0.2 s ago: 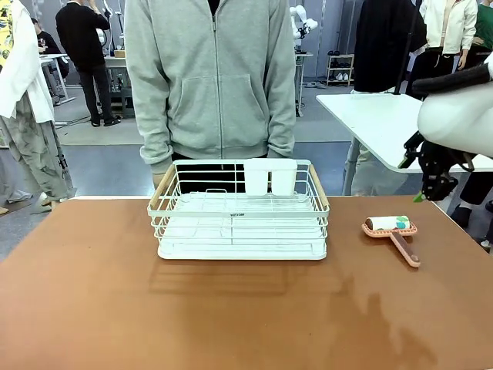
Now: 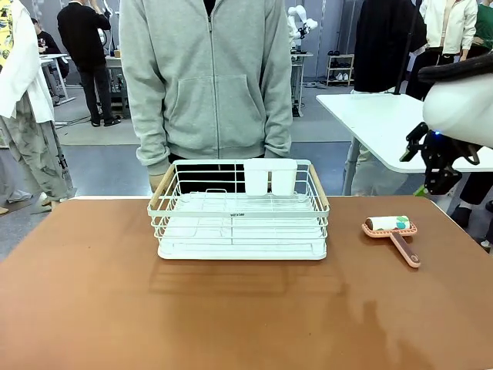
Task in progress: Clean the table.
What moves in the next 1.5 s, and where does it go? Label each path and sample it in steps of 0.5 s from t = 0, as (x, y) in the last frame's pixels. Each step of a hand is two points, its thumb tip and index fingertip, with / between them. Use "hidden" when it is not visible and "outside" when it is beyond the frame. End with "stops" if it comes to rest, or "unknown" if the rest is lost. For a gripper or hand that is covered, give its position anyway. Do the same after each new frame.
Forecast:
human hand on the left: (166, 192)/(162, 198) (162, 191)/(158, 198) (169, 189)/(165, 196) (181, 189)/(176, 195)
human hand on the right: (270, 183)/(275, 192) (268, 183)/(273, 192) (274, 184)/(278, 193) (285, 186)/(289, 194)

